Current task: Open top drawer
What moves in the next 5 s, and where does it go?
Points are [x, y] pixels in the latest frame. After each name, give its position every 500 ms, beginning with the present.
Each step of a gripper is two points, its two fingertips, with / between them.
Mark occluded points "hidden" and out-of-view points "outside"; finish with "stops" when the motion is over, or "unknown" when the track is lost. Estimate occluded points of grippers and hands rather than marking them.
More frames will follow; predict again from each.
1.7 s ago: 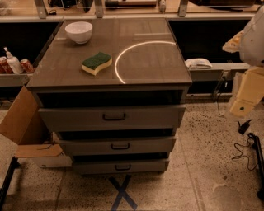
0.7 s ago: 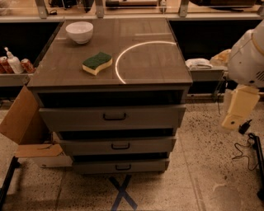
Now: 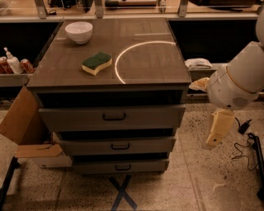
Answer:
robot gripper with yellow fingers: [190, 87]/[207, 148] [189, 86]/[205, 147] [181, 88]/[196, 147] [170, 92]/[182, 148] [158, 95]/[169, 148] [155, 98]/[165, 150] [152, 100]/[161, 150] [148, 100]/[156, 148] [144, 100]/[150, 146] [142, 98]/[147, 143] [141, 101]/[145, 140]

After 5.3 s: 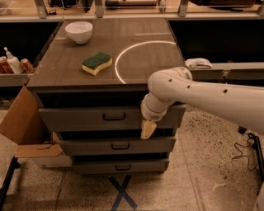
gray drawer with black handle: [112, 110] [112, 115] [112, 122] [111, 125] [111, 125] [111, 124] [111, 124] [111, 125] [111, 125] [111, 127] [111, 129]
robot gripper with yellow fingers: [141, 104]/[144, 138] [142, 113]/[144, 132] [144, 125]/[146, 136] [146, 131]/[148, 141] [146, 130]/[148, 139] [146, 123]/[149, 143] [147, 105]/[153, 156] [145, 107]/[153, 158] [141, 118]/[151, 161] [140, 130]/[149, 160] [142, 137]/[146, 153]

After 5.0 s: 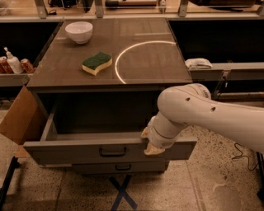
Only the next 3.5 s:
gray drawer with black handle: [111, 129] [111, 137] stops
robot gripper with yellow fingers: [142, 137]/[146, 153] [146, 149]/[149, 162] [146, 150]/[149, 162] [146, 147]/[150, 163] [146, 142]/[153, 166] [149, 124]/[163, 164] [151, 107]/[172, 162] [156, 95]/[179, 150]

